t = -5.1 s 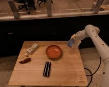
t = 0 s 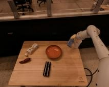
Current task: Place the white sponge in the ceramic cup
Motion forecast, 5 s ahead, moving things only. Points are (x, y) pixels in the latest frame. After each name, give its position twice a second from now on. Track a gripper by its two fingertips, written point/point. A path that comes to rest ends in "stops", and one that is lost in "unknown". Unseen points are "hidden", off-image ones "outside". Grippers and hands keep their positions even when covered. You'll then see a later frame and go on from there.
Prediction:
bluish-white sponge: (71, 43) (71, 41) (72, 40) (73, 38) (76, 36) (78, 34) (79, 35) (79, 35) (80, 36) (79, 38) (78, 38)
robot's right gripper: (72, 41)/(71, 41) (72, 40)/(72, 40) (73, 38)/(73, 38) (75, 36)/(75, 36) (79, 34)/(78, 34) (81, 33)/(80, 33) (82, 33)/(81, 33) (83, 34)/(83, 34) (83, 35)/(82, 34) (81, 36)/(81, 35) (81, 36)/(80, 35)

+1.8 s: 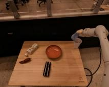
bluish-white sponge: (75, 36) (77, 35) (79, 34) (79, 35) (80, 36) (79, 37) (78, 38) stops
robot's right gripper: (77, 35)/(77, 35) (80, 34)/(79, 33) (81, 33)/(81, 33) (83, 34)/(82, 33) (83, 34)/(83, 34) (82, 35)/(81, 35) (81, 36)/(80, 35) stops

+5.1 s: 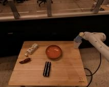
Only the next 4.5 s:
robot's right gripper: (81, 36)/(80, 36) (81, 36)/(80, 36) (81, 37)/(79, 36) (84, 37)/(76, 35) (85, 38)/(75, 35) (85, 38)/(75, 35) (85, 38)/(75, 35) (85, 38)/(76, 34) (85, 38)/(77, 34) (85, 39)/(77, 33)

